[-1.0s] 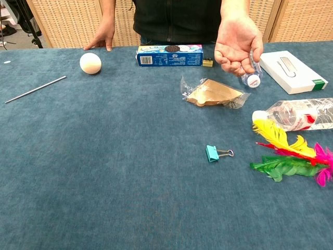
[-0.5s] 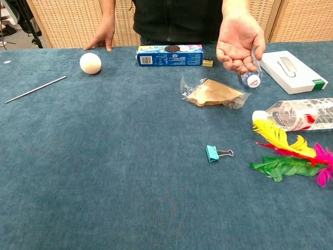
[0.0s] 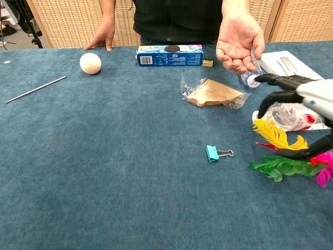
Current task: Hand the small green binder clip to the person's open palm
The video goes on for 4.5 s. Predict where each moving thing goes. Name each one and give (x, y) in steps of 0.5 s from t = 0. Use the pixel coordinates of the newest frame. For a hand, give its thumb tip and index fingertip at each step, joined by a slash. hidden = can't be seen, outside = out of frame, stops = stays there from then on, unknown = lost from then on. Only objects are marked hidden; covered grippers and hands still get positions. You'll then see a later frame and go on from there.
small green binder clip: (217, 154) (217, 154) (217, 154) (217, 154) (217, 154) (218, 144) (230, 99) (245, 40) (242, 55) (245, 59)
robot hand: (276, 152)/(259, 117) (245, 162)/(229, 131) (222, 163)/(208, 137) (217, 164)/(205, 142) (214, 162)/(207, 146) (216, 152)/(209, 135) (228, 109)/(221, 90) (241, 47)/(238, 30) (245, 52)/(249, 0) (298, 46)/(310, 0)

